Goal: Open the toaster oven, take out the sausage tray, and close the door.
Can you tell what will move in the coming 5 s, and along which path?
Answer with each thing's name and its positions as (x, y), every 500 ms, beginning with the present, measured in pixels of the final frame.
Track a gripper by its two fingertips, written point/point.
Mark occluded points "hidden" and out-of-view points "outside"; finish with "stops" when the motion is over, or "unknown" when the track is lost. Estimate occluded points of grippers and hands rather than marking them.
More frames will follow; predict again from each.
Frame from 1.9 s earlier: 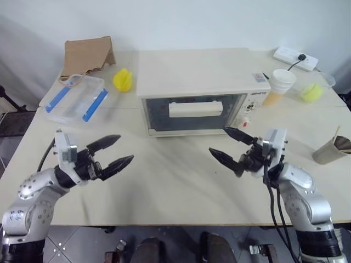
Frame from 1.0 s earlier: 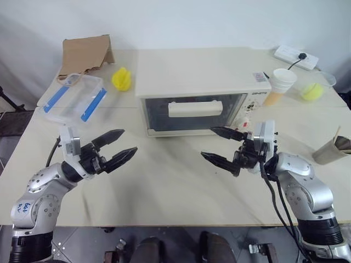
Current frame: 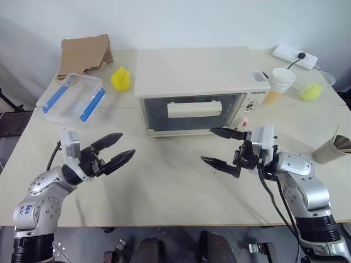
glass oven door with white handle: (190, 115) (191, 118) (192, 128) (193, 134) (195, 150) (193, 153) (190, 155) stops
metal baking tray: (187, 100) (187, 100) (187, 100) (188, 100) (192, 99) (191, 99) (188, 99) (185, 96) (185, 101) (187, 108) (188, 115)
red sausage: (189, 99) (189, 99) (189, 99) (190, 99) (193, 99) (192, 98) (190, 98) (186, 95) (187, 100) (188, 106) (190, 112)
left gripper: (123, 133)/(135, 150) (123, 134)/(135, 151) (125, 115)/(132, 123) (157, 116)/(155, 121) (161, 140)/(163, 144) (158, 144)/(162, 154) (149, 140)/(157, 154) (147, 138)/(157, 153) (147, 134)/(156, 149) (145, 129)/(155, 144) (144, 124)/(154, 139)
right gripper: (209, 130)/(200, 157) (216, 121)/(201, 145) (216, 132)/(202, 161) (225, 142)/(211, 170) (256, 156)/(240, 180) (225, 127)/(208, 152) (208, 101)/(206, 112) (201, 105)/(202, 109) (202, 113)/(203, 117) (205, 121)/(206, 125) (207, 129)/(208, 133)

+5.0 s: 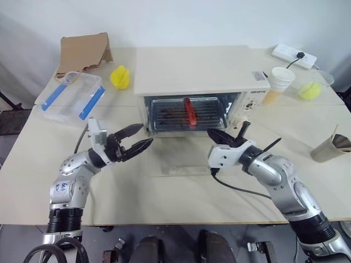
glass oven door with white handle: (190, 156) (191, 155) (192, 155) (191, 155) (192, 155) (192, 155) (190, 155) (188, 155) (186, 149) (186, 135) (187, 120)
metal baking tray: (188, 115) (189, 122) (191, 127) (190, 130) (193, 137) (194, 132) (171, 146) (147, 159) (118, 165) (102, 164) (86, 162)
red sausage: (190, 112) (191, 119) (193, 124) (192, 127) (196, 134) (213, 129) (185, 144) (156, 159) (126, 164) (109, 160) (93, 156)
left gripper: (144, 124)/(154, 139) (143, 127)/(150, 135) (153, 131)/(154, 135) (167, 126)/(164, 131) (171, 131)/(168, 135) (171, 140)/(168, 144) (147, 155)/(144, 159) (123, 171)/(121, 175) (99, 179)/(97, 183) (86, 180)/(85, 184) (73, 181)/(74, 185)
right gripper: (207, 129)/(208, 133) (209, 138)/(210, 141) (211, 143)/(212, 146) (211, 146)/(212, 149) (216, 148)/(217, 151) (216, 149)/(217, 152) (234, 156)/(230, 167) (251, 164)/(243, 181) (254, 160)/(247, 172) (247, 142)/(242, 151) (240, 125)/(238, 130)

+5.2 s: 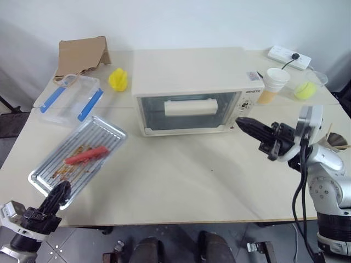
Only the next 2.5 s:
metal baking tray: (79, 162) (123, 171) (165, 174) (181, 174) (184, 172) (186, 172)
red sausage: (86, 155) (129, 162) (170, 175) (186, 180) (190, 177) (193, 175)
left gripper: (68, 181)/(69, 185) (102, 186)/(100, 190) (139, 179)/(137, 183) (156, 176)/(154, 179) (160, 175)/(157, 178) (160, 175)/(156, 179)
right gripper: (237, 118)/(236, 121) (241, 143)/(236, 164) (258, 161)/(248, 192) (266, 166)/(254, 196) stops

